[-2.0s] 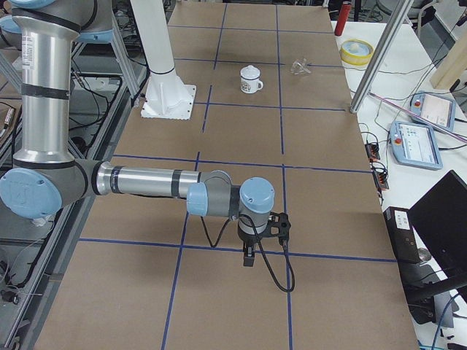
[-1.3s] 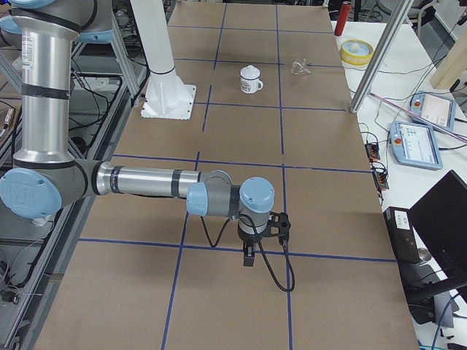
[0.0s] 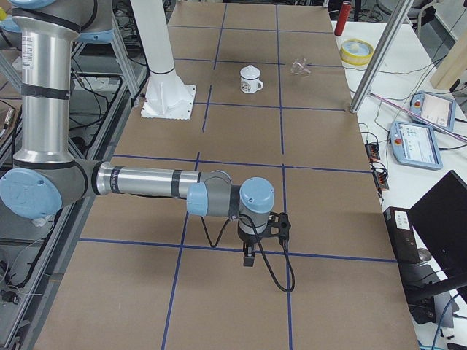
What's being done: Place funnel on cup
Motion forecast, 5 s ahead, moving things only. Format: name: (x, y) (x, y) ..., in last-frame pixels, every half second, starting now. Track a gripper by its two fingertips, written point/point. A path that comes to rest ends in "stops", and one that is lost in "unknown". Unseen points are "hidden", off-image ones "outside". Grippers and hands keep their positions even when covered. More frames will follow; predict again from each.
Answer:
robot's left gripper: outside (275, 4)/(276, 11) (269, 24)/(269, 31) (263, 33)/(264, 40) (255, 48)/(255, 56) (253, 58)/(253, 67) (252, 63)/(252, 71) (250, 66)/(250, 73) stops

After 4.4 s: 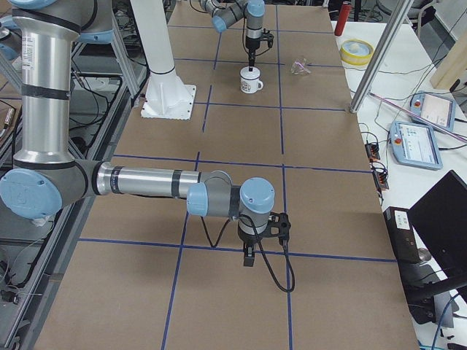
white round lid: (250, 71) (252, 66) (253, 61) (255, 55) (259, 49) (258, 49) (259, 59) (260, 62) (260, 64) stops
robot's left gripper: (249, 68)/(249, 74) (249, 69)/(248, 73) (248, 65)/(248, 68) (253, 52)/(253, 56) (258, 39)/(257, 42) (255, 43)/(255, 46) (258, 57)/(257, 60) (258, 62)/(258, 65) (258, 59)/(257, 66) (261, 54)/(261, 62) (271, 57)/(278, 61)

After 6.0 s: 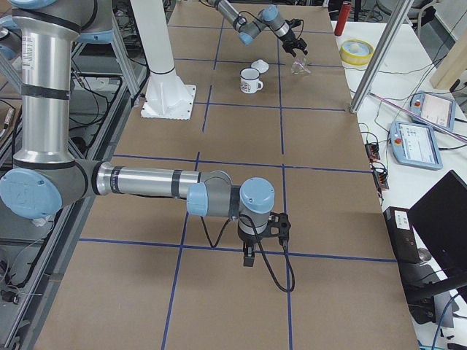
clear funnel: (299, 68) (299, 68) (300, 67) (300, 66) (299, 63) (295, 57) (289, 52) (275, 51) (261, 51) (252, 55) (248, 64)
robot's left gripper: (294, 59)/(304, 57) (297, 61)/(308, 59) (300, 63)/(307, 62) (303, 64)/(304, 64) (304, 62)/(305, 62) (301, 57)/(301, 57) (288, 46)/(288, 46) (271, 41)/(271, 42) (256, 52)/(256, 53) (249, 66)/(249, 67) (244, 72)/(244, 73)

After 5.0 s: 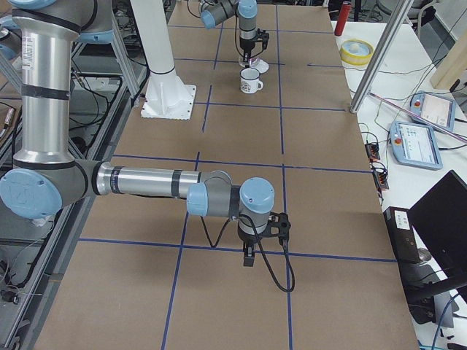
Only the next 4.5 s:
robot's left gripper: (244, 71)/(244, 72) (243, 76)/(243, 78) (247, 67)/(244, 76) (269, 42)/(268, 50) (284, 12)/(283, 20) outside/(272, 4) outside stops

